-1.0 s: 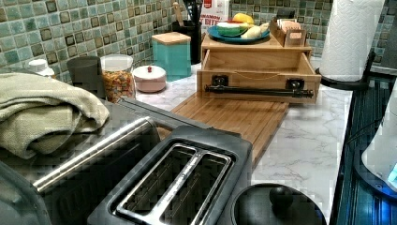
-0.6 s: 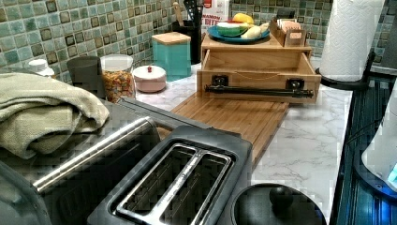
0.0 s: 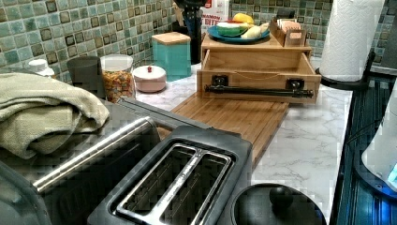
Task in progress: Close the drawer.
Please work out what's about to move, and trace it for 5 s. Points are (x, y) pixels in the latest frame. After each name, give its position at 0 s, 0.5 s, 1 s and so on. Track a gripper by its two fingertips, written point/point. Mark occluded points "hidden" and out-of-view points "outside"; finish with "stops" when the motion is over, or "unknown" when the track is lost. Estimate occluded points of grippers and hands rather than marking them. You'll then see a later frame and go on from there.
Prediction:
wooden drawer with black handle: (257, 76) (257, 76) (257, 76) (257, 76) (257, 76) (257, 76) (257, 76) (257, 76) (258, 75) (257, 69) (256, 64)
robot gripper: (195, 39)/(193, 37) (200, 57)/(198, 56) (208, 75)/(205, 73) (220, 87)/(217, 85) (231, 91)/(229, 89) (242, 100)/(240, 98) (256, 104)/(254, 103) (250, 103)/(247, 102) (260, 101)/(257, 101) (259, 96)/(256, 95) (261, 88)/(258, 88)

